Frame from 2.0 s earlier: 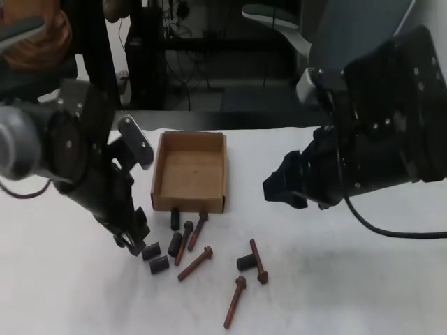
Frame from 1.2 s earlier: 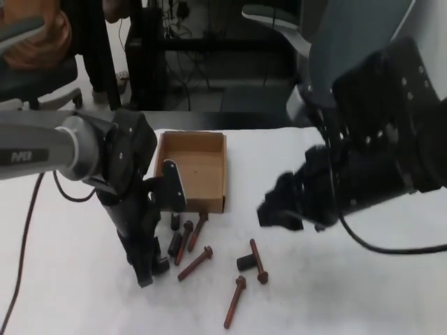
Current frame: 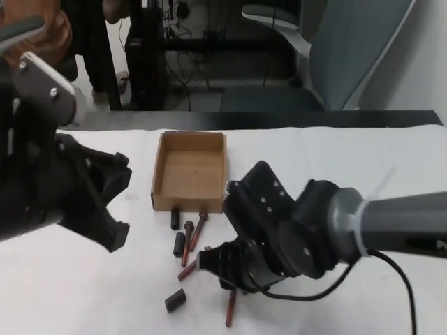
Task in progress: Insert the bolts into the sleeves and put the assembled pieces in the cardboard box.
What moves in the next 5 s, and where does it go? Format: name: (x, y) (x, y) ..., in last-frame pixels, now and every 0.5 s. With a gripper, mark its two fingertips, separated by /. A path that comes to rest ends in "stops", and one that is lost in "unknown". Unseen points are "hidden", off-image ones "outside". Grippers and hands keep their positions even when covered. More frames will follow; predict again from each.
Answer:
black sleeve: (122, 161) (117, 163) (131, 186) (185, 232) (183, 202) (168, 209) (175, 198) (176, 199) (176, 195) hidden (172, 150)
reddish-brown bolt: (232, 300) (239, 302) (236, 250) (203, 153) (196, 162) (177, 161) (184, 160) (182, 158) (180, 163) (175, 192) (172, 158)
left gripper: (130, 172)/(122, 157) (126, 174)/(117, 160) (141, 195)/(131, 183) (193, 242)/(182, 229) (193, 212)/(179, 202) (180, 218)/(165, 209) (184, 205)/(170, 195) (184, 205)/(171, 195) (184, 202)/(170, 191) (177, 196)/(164, 186) (180, 154)/(167, 145)
right gripper: (224, 286)/(249, 290) (235, 294)/(245, 294) (230, 243)/(242, 241) (195, 134)/(208, 119) (187, 141)/(203, 131) (171, 136)/(186, 126) (177, 140)/(191, 128) (172, 134)/(189, 124) (171, 143)/(186, 131) (147, 168)/(192, 141) (233, 141)/(264, 107)

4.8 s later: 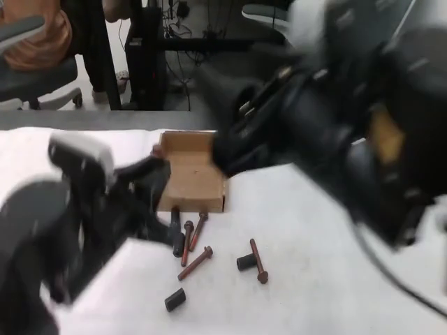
black sleeve: (159, 165) (191, 129) (194, 149) (198, 169) (201, 189) hidden hidden hidden hidden hidden hidden
reddish-brown bolt: (159, 172) (191, 135) (197, 151) (202, 166) (207, 181) (207, 181) (207, 181) hidden hidden hidden hidden
left gripper: (168, 168)/(154, 158) (196, 132)/(186, 124) (176, 140)/(168, 131) (157, 147)/(150, 138) (137, 155)/(133, 144) (191, 194)/(190, 180) (244, 233)/(246, 216) (255, 249)/(260, 232) (254, 259)/(264, 242) (254, 269)/(267, 253) (257, 238)/(263, 222)
right gripper: (200, 70)/(255, 49) (282, 248)/(277, 195) (270, 259)/(267, 214) (258, 270)/(258, 233) (247, 281)/(248, 252) (281, 198)/(282, 175) (315, 114)/(317, 98) (343, 117)/(348, 103) (370, 141)/(379, 128) (398, 165)/(410, 153) (382, 187)/(396, 174)

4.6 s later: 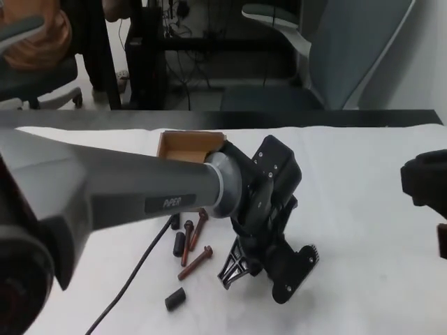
black sleeve: hidden hidden hidden (316, 228) (227, 243) (217, 240) (220, 236) (218, 238) (217, 239) hidden hidden
reddish-brown bolt: hidden hidden hidden (247, 149) (219, 165) (198, 175) (206, 181) (207, 195) (209, 208) (210, 215) (215, 219)
left gripper: (254, 271)/(267, 255) (257, 229)/(261, 214) (261, 187)/(255, 173) (257, 155)/(244, 143) (228, 168)/(214, 158) (208, 175)/(194, 167) (215, 185)/(201, 178) (217, 199)/(203, 191) (219, 211)/(205, 202) (220, 217)/(206, 208) (191, 193)/(174, 185)
right gripper: (403, 170)/(416, 158) (377, 192)/(390, 178) (351, 213)/(364, 199) (308, 235)/(322, 219) (219, 251)/(233, 231) (209, 247)/(224, 229) (210, 244)/(227, 227) (208, 247)/(223, 230) (206, 250)/(222, 234) (207, 252)/(223, 237) (212, 248)/(227, 234)

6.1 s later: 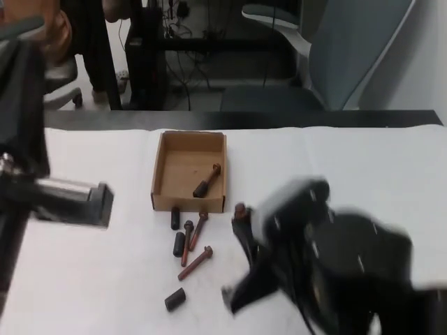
black sleeve: (201, 189) (201, 189) (201, 189) (204, 190) (208, 191) (212, 192) (212, 193) (212, 193) hidden hidden hidden
black sleeve: (175, 300) hidden hidden hidden hidden hidden hidden (138, 167) hidden hidden hidden
black sleeve: (241, 223) hidden hidden hidden hidden (192, 188) (192, 188) (192, 188) hidden hidden hidden
reddish-brown bolt: (242, 230) (222, 171) (216, 147) (212, 156) (204, 172) (196, 187) (194, 191) (194, 191) hidden hidden hidden
left gripper: (34, 45)/(0, 49) (140, 227)/(109, 207) (167, 303)/(169, 269) (159, 305)/(180, 274) (163, 307)/(180, 282) (166, 309)/(179, 291) (161, 309)/(174, 293) (148, 205)/(142, 190) (107, 177)/(98, 162) (60, 173)/(54, 158) (12, 170)/(9, 155)
right gripper: (234, 225)/(249, 215) (215, 160)/(227, 154) (208, 135)/(219, 131) (204, 121)/(218, 115) (197, 96)/(214, 87) (190, 71)/(210, 58) (223, 109)/(241, 91) (222, 166)/(262, 160) (213, 196)/(256, 199) (206, 219)/(244, 229) (198, 242)/(232, 259)

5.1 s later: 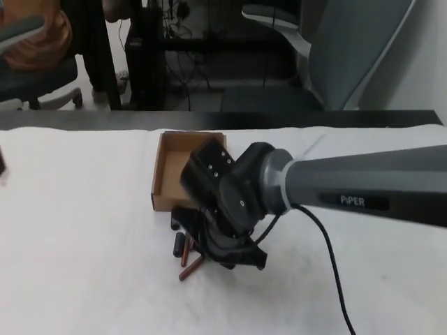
black sleeve: hidden hidden hidden hidden (132, 222) (183, 237) (192, 221) (187, 202) (180, 195) hidden hidden
reddish-brown bolt: (196, 264) (197, 267) (197, 258) (198, 202) (199, 145) (187, 187) (191, 183) (187, 187) hidden hidden hidden
left gripper: (3, 170)/(0, 154) outside outside outside (143, 235)/(128, 221) (195, 247)/(179, 239) (200, 228)/(186, 217) (196, 209)/(182, 199) (190, 201)/(176, 190) (177, 175)/(163, 162) (159, 136)/(145, 120)
right gripper: (197, 247)/(229, 265) (198, 252)/(220, 265) (199, 244)/(213, 251) (196, 185)/(211, 182) (193, 126)/(209, 113) (175, 161)/(192, 149) (179, 158)/(197, 144) (175, 165)/(193, 150) (171, 158)/(209, 134) (168, 173)/(212, 148) (166, 204)/(203, 187)

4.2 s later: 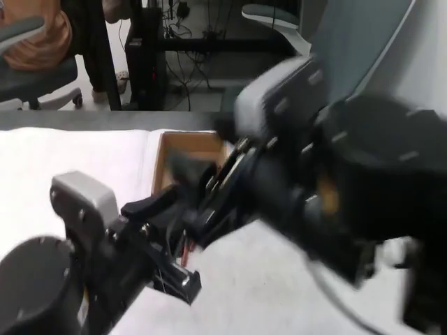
black sleeve: (177, 193) hidden hidden hidden hidden hidden hidden hidden (184, 179) hidden hidden
reddish-brown bolt: (187, 244) (187, 244) (187, 244) (187, 244) (188, 244) (191, 244) (193, 244) stops
left gripper: (187, 199)/(173, 188) (170, 159)/(156, 145) (152, 120)/(138, 102) (128, 84)/(113, 65) (86, 72)/(70, 52) (89, 85)/(75, 61) (115, 118)/(101, 96) (147, 156)/(132, 137) (175, 190)/(155, 179) (189, 215)/(156, 210) (193, 227)/(155, 224)
right gripper: (170, 154)/(218, 125) (167, 185)/(209, 164) (165, 217)/(199, 202) (165, 245)/(192, 236) (171, 257)/(190, 245) (171, 251)/(188, 244) (197, 226)/(212, 220) (229, 197)/(243, 191) (268, 178)/(281, 173) (308, 161)/(322, 157) (325, 151)/(339, 148)

